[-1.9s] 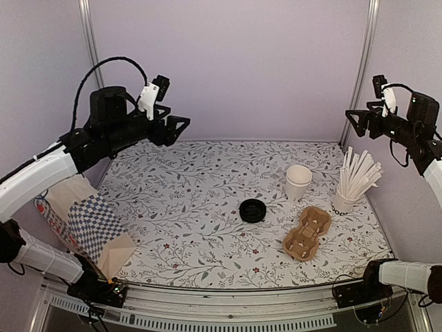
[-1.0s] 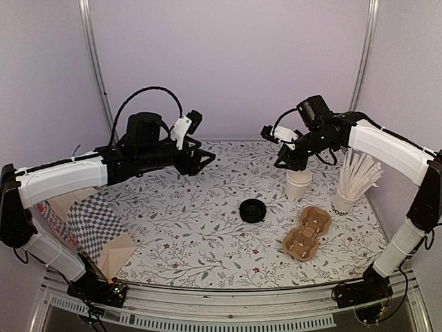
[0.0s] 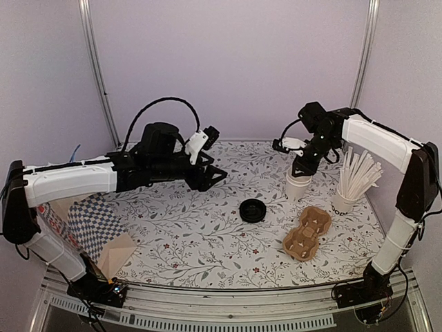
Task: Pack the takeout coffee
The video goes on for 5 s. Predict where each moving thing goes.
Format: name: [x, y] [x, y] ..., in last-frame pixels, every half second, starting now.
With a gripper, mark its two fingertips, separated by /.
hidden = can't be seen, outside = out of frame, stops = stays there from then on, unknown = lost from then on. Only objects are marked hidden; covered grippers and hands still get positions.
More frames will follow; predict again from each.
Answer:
white paper cup (outer): [298, 185] [297, 185] [295, 185] [294, 182] [269, 169] [249, 171] [251, 166] [260, 162] [268, 163] [261, 171] [253, 172]
white paper cup (inner): [298, 181] [297, 181] [296, 181] [295, 178] [272, 164] [254, 165] [256, 160] [264, 156] [272, 152] [272, 145] [278, 145]
robot's left gripper: [213, 161]/[226, 175] [212, 162]/[225, 177] [212, 160]/[225, 176] [215, 162]/[229, 177] [229, 152]/[250, 153] [235, 151]/[253, 147] [235, 156]/[252, 151] [241, 157]/[256, 152] [248, 157]/[263, 152] [241, 169]/[256, 165] [235, 152]/[257, 149]
robot's right gripper: [294, 175]/[296, 170] [292, 183]/[294, 178] [292, 182]/[293, 180] [294, 178]/[294, 178] [279, 161]/[279, 161] [260, 164]/[261, 164] [259, 160]/[259, 160] [264, 157]/[264, 157] [272, 154]/[272, 154] [273, 144]/[273, 144] [281, 146]/[281, 146]

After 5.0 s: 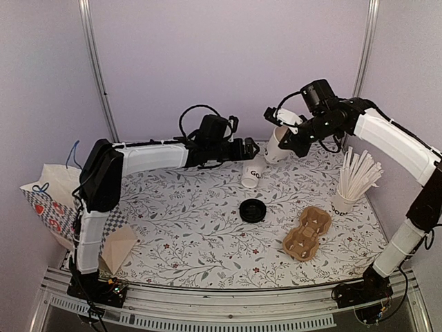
white paper cup (outer): [253, 172] [248, 170] [254, 170] [254, 170] [256, 172] [255, 159] [252, 152] [253, 154] [257, 157] [254, 177] [248, 209]
white paper cup (inner): [278, 145] [287, 158] [300, 158] [303, 164] stops
robot's left gripper: [235, 152]/[257, 149] [233, 171]/[253, 172] [239, 176]/[255, 176] [239, 178]/[257, 181] [241, 177]/[257, 184] [240, 172]/[254, 179] [239, 150]/[249, 158] [244, 160]/[251, 171] [239, 160]/[249, 174] [190, 135]/[213, 146] [182, 153]/[203, 162]
robot's right gripper: [281, 146]/[281, 146] [288, 161]/[288, 160] [298, 156]/[298, 156] [298, 161]/[302, 157] [296, 159]/[303, 153] [296, 151]/[302, 145] [294, 142]/[296, 132] [277, 158]/[276, 146] [271, 158]/[271, 157] [254, 207]/[254, 207] [248, 236]/[248, 235]

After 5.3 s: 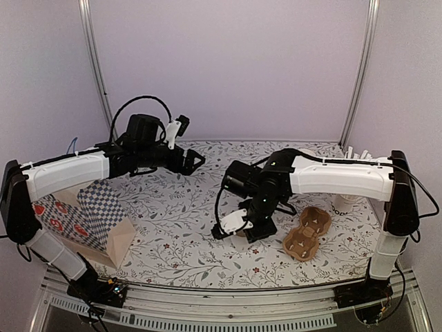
black cup lid (first): [253, 210] [253, 210] [253, 210] [253, 210] [253, 210] [253, 210] [253, 210] [253, 210] [252, 209] [247, 202] [233, 185]
black cup lid (second): hidden [253, 212] [253, 212] [253, 212] [253, 212] [253, 212] [253, 212] [253, 212] [252, 212] [247, 204] [233, 187]
robot's left gripper: [183, 152]/[204, 161] [186, 152]/[206, 162] [188, 151]/[207, 162] [192, 155]/[208, 165] [206, 164]/[218, 175] [229, 178]/[238, 185] [236, 193]/[246, 198] [237, 199]/[246, 204] [241, 197]/[248, 201] [241, 197]/[245, 199] [222, 178]/[224, 178]
robot's right gripper: [251, 242]/[246, 232] [271, 200]/[268, 185] [287, 198]/[289, 186] [287, 195]/[290, 182] [288, 191]/[291, 178] [292, 186]/[296, 173] stops

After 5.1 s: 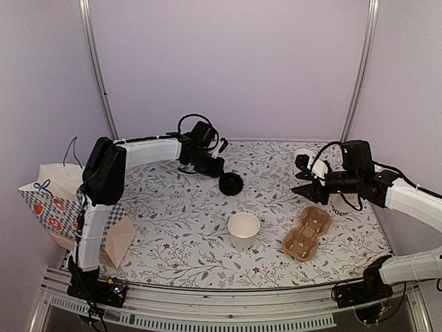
black cup lid (first): [231, 183] [231, 183] [231, 183] [231, 183] [231, 183] [232, 180] [234, 165] [240, 137] [238, 120] [237, 115] [237, 114]
robot's left gripper: [221, 174]/[223, 175] [219, 167]/[227, 169] [219, 173]/[226, 174] [221, 173]/[224, 174] [219, 173]/[225, 174] [222, 177]/[224, 178] [223, 165]/[225, 165] [237, 133]/[238, 133] [234, 123]/[235, 123] [235, 117]/[236, 116] [236, 116]/[237, 116]
robot's right gripper: [293, 190]/[297, 177] [293, 190]/[297, 177] [293, 190]/[297, 177] [293, 190]/[297, 177] [293, 190]/[297, 177] [293, 191]/[297, 177] [293, 190]/[297, 177] [284, 148]/[291, 121] [254, 140]/[259, 115] [237, 129]/[248, 109] [236, 124]/[246, 109]

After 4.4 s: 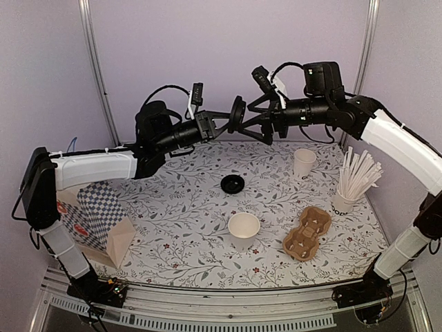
black cup lid (first): [237, 115] [237, 114] [238, 113] [247, 142] [248, 196] [249, 217] [251, 216] [252, 217] [252, 220] [251, 219] [248, 220]
robot's left gripper: [235, 117]/[236, 117] [236, 116]/[237, 116] [235, 121]/[239, 118] [206, 142]/[216, 139] [193, 154]/[205, 153] [187, 161]/[200, 161] [186, 161]/[199, 162] [186, 161]/[199, 162] [185, 162]/[198, 163] [184, 173]/[197, 174] [189, 190]/[202, 190]
robot's right gripper: [238, 129]/[249, 109] [236, 125]/[246, 108] [237, 124]/[246, 110] [252, 154]/[256, 135] [252, 210]/[248, 191] [256, 225]/[250, 206] [257, 224]/[250, 203] [260, 220]/[253, 198] [261, 226]/[252, 205] [259, 225]/[250, 204] [256, 225]/[247, 204]

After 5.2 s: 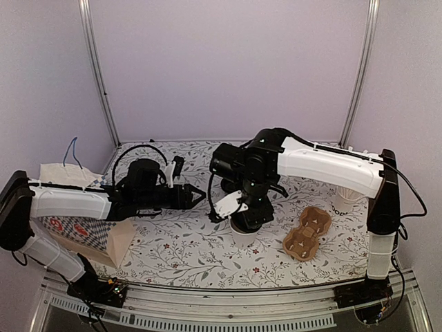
robot's left gripper: [192, 195]/[205, 195] [194, 196]/[207, 196] [195, 197]/[207, 197] [197, 194]/[209, 194] [202, 210]/[213, 215] [210, 219]/[221, 225] [217, 221]/[227, 227] [222, 219]/[231, 224] [225, 220]/[234, 224] [225, 219]/[235, 224] [232, 207]/[243, 212]
robot's right gripper: [255, 226]/[246, 204] [251, 225]/[242, 202] [251, 227]/[241, 202] [249, 224]/[241, 200] [262, 201]/[264, 184] [258, 212]/[260, 198] [258, 219]/[259, 207] [258, 223]/[258, 213] [258, 225]/[258, 216] [258, 223]/[259, 216] [258, 219]/[260, 210]

